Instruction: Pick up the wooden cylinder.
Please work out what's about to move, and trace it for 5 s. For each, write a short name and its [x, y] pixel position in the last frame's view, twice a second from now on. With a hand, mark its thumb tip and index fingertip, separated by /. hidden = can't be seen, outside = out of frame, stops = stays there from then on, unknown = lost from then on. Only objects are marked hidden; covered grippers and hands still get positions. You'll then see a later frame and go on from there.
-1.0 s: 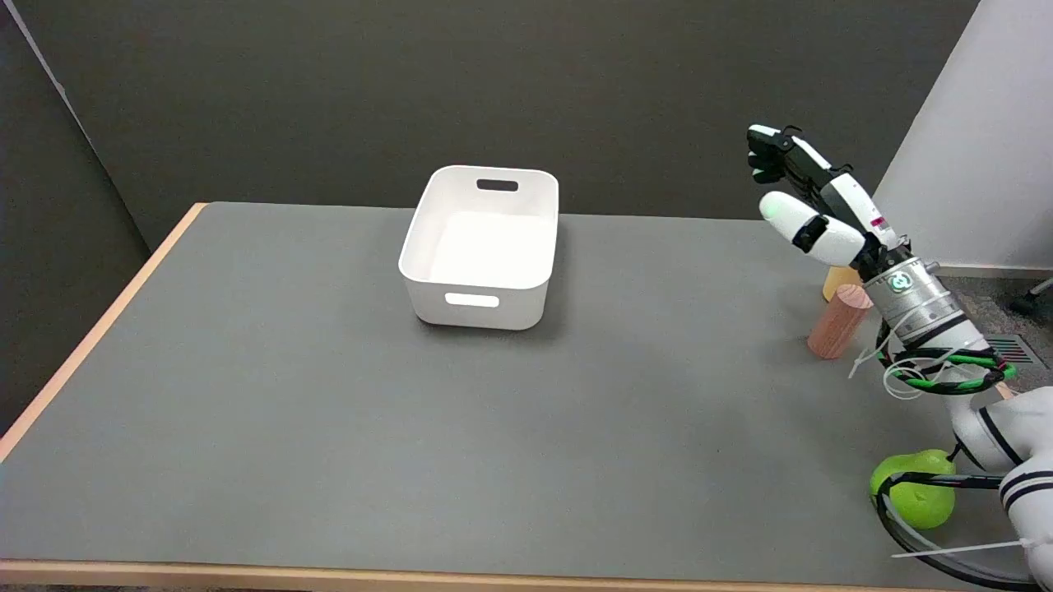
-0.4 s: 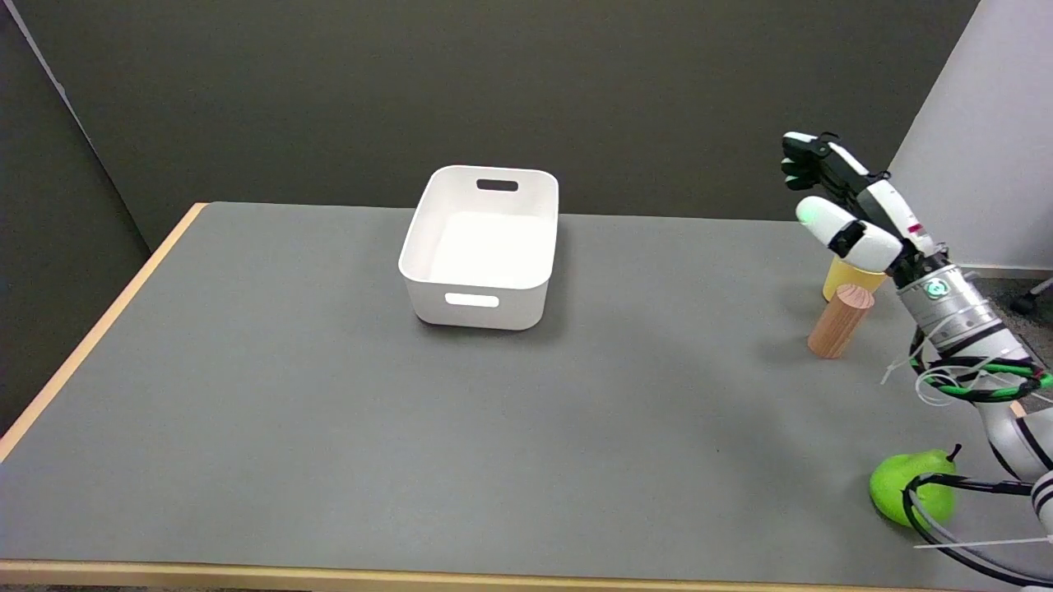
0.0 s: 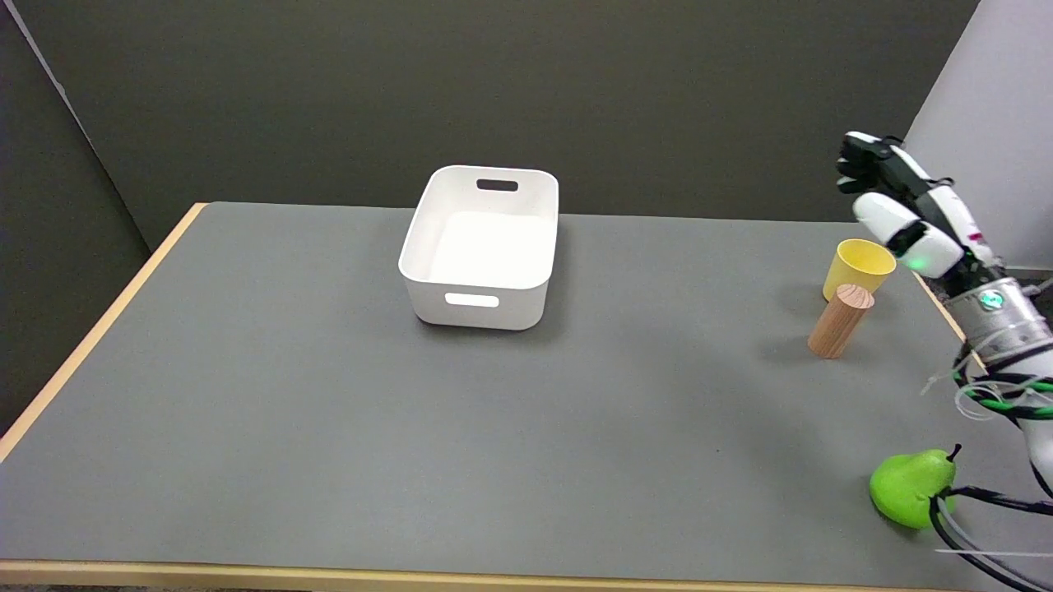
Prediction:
green pear: [913, 488] [913, 488] [913, 488] [912, 488] [904, 485] [890, 481] stops
five-fingered robot hand: [859, 204]/[849, 138] [923, 229]/[900, 178] [949, 265]/[910, 242] [933, 281]/[894, 264] [910, 293]/[875, 280] [868, 289]/[844, 278] [839, 293]/[822, 281] [831, 302]/[820, 283] [827, 312]/[824, 285] [823, 322]/[827, 287] [821, 324]/[826, 288]

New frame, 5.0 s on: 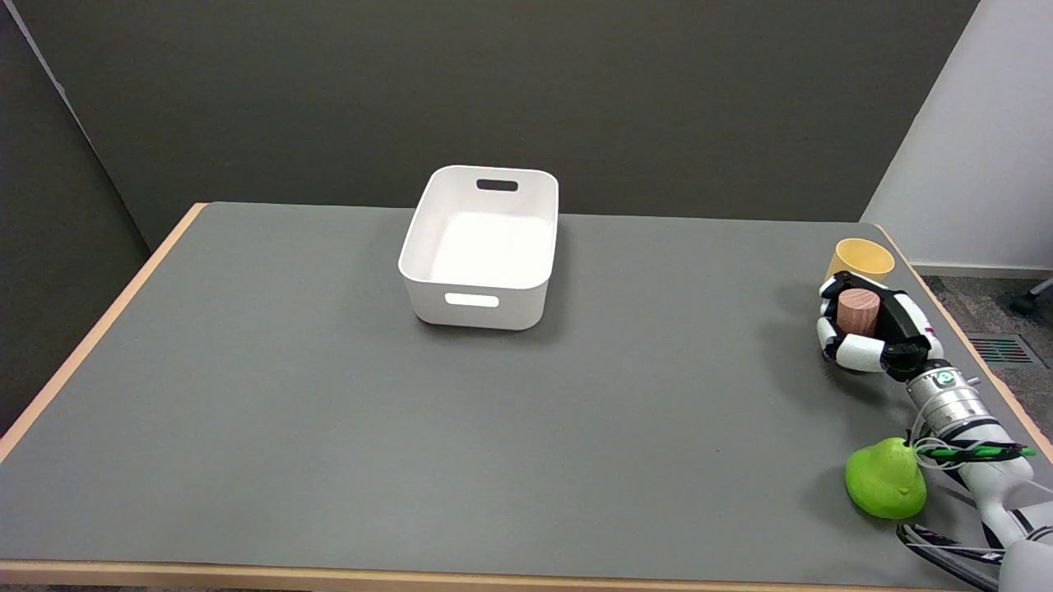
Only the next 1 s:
wooden cylinder: [852, 326] [841, 319] [826, 311]
five-fingered robot hand: [821, 324]/[826, 288] [811, 321]/[813, 281] [798, 314]/[796, 275]

